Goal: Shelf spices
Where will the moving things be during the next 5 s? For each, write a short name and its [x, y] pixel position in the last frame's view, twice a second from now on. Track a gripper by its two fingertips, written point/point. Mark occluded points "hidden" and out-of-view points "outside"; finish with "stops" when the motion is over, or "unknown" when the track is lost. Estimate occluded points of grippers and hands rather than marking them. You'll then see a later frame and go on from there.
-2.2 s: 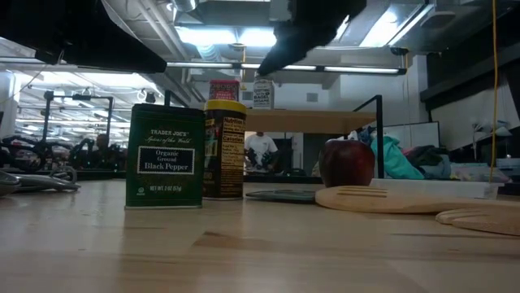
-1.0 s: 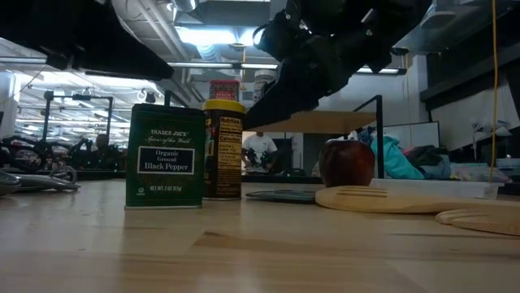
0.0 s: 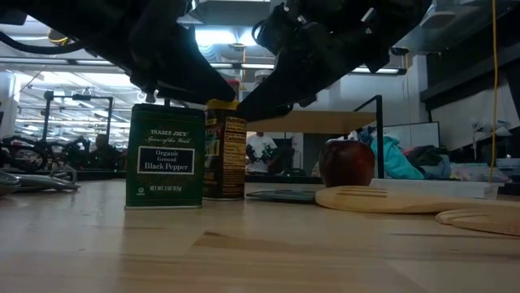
green black pepper tin: [166, 156] [166, 156] [166, 156] [166, 156] [166, 156] [173, 157] [173, 116] [171, 64] [173, 26] [194, 40] [214, 53]
robot's left gripper: [220, 102]/[230, 99] [222, 78]/[234, 80] outside [91, 84]/[76, 60] [115, 161]/[114, 162] [163, 158]/[169, 162] [176, 161]/[179, 163] [170, 112]/[172, 113] [173, 32]/[174, 32] [185, 55]/[186, 57] [218, 61]/[220, 61]
robot's right gripper: [239, 110]/[234, 120] [240, 107]/[235, 120] [244, 113]/[238, 125] [249, 119]/[243, 131] [249, 119]/[243, 131] [249, 119]/[243, 131] [248, 118]/[243, 132] [250, 120]/[246, 135] [263, 112]/[252, 133] [264, 92]/[248, 117] [284, 75]/[258, 108]

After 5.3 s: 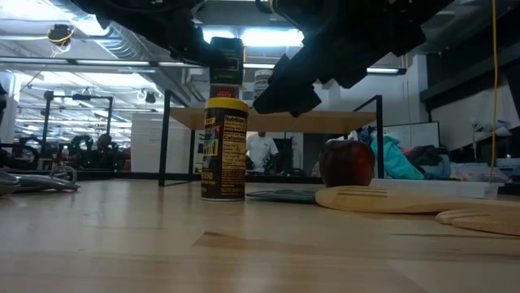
green black pepper tin: [227, 62] [231, 79] [233, 89] stops
robot's left gripper: [224, 67]/[225, 66] [225, 81]/[225, 80] [232, 95]/[232, 94] [230, 98]/[231, 96] [237, 83]/[239, 80] [242, 63]/[245, 60] [230, 25]/[233, 20] [168, 27]/[163, 17] [146, 59]/[143, 57] [170, 112]/[170, 113] [192, 145]/[192, 145]
robot's right gripper: [284, 76]/[258, 107] [284, 76]/[258, 107] [281, 78]/[256, 109] [281, 79]/[257, 109] [281, 79]/[256, 109] [268, 94]/[252, 117] [262, 105]/[256, 129] [274, 121]/[269, 137] [277, 119]/[285, 123] [258, 150]/[275, 149] [236, 144]/[258, 147]

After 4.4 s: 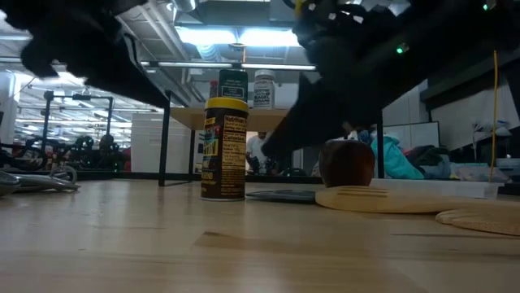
brown seasoning canister with yellow lid: [224, 149] [224, 149] [223, 148] [222, 148] [216, 146] [211, 144] [206, 144] [203, 143] [209, 143] [218, 143] [219, 143]
robot's left gripper: [168, 103]/[168, 103] [184, 141]/[184, 141] [210, 148]/[210, 148] [210, 150]/[210, 150] [197, 153]/[197, 153] [188, 157]/[188, 157] [167, 167]/[167, 167] [164, 166]/[164, 167] [178, 155]/[178, 155] [184, 203]/[184, 203] [185, 202]/[185, 202]
robot's right gripper: [265, 152]/[279, 150] [237, 143]/[258, 147] [225, 138]/[247, 144] [218, 136]/[240, 145] [214, 137]/[236, 149] [208, 133]/[228, 149] [207, 137]/[226, 153] [228, 171]/[246, 182] [236, 145]/[258, 157] [229, 177]/[254, 188] [228, 179]/[253, 191]

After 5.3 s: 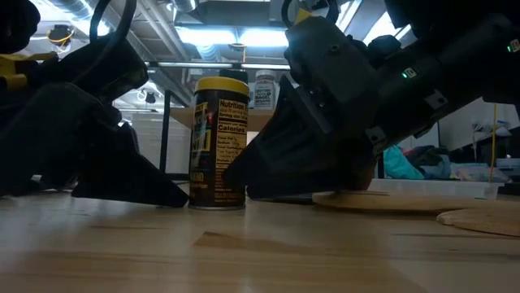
robot's left gripper: [184, 202]/[184, 202] [205, 182]/[205, 182] [216, 174]/[216, 174] [174, 195]/[174, 195] [179, 181]/[179, 181] [182, 171]/[183, 171] [185, 172]/[185, 172] [185, 161]/[185, 161] [185, 166]/[185, 166] [203, 162]/[203, 162] [187, 174]/[187, 174]
robot's right gripper: [227, 182]/[250, 195] [230, 179]/[254, 188] [237, 170]/[261, 174] [252, 163]/[278, 163] [246, 176]/[270, 176] [243, 175]/[267, 177] [247, 163]/[272, 163] [257, 163]/[282, 161] [250, 165]/[274, 165] [240, 164]/[265, 168] [233, 171]/[258, 182]

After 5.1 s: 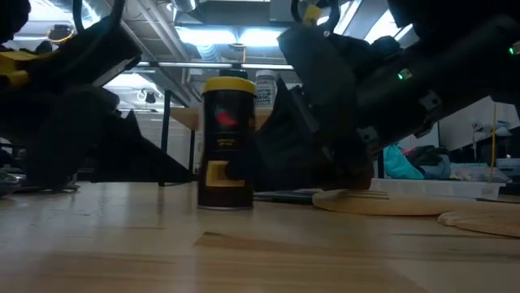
robot's left gripper: [185, 174]/[185, 175] [178, 175]/[178, 176] [157, 175]/[157, 175] [183, 175]/[183, 175] [196, 174]/[196, 175] [191, 172]/[191, 173] [188, 170]/[188, 170] [164, 179]/[164, 179] [172, 182]/[172, 182] [195, 180]/[195, 181] [190, 178]/[190, 179]
robot's right gripper: [229, 172]/[254, 185] [231, 172]/[256, 183] [261, 166]/[282, 162] [258, 174]/[280, 167] [243, 166]/[266, 165] [239, 169]/[263, 174] [233, 164]/[258, 172] [242, 178]/[265, 178] [259, 182]/[281, 175] [254, 181]/[276, 176] [245, 180]/[268, 179]

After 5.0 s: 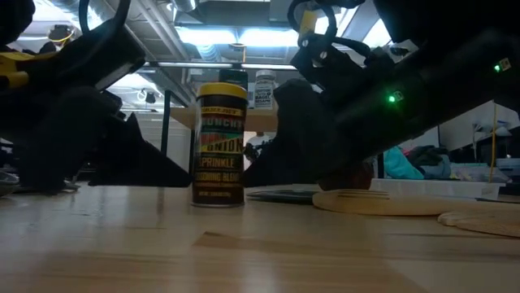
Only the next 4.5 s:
robot's left gripper: [190, 178]/[190, 179] [178, 150]/[178, 150] [144, 34]/[144, 34] [114, 62]/[114, 62] [104, 82]/[104, 82] [112, 59]/[112, 59] [179, 39]/[179, 39] [201, 74]/[200, 74] [154, 56]/[154, 56] [115, 47]/[115, 47]
robot's right gripper: [245, 180]/[268, 179] [246, 178]/[269, 177] [246, 178]/[269, 177] [246, 178]/[269, 177] [245, 180]/[268, 178] [246, 181]/[267, 177] [246, 181]/[267, 177] [242, 199]/[261, 195] [233, 198]/[251, 198] [202, 154]/[225, 167]

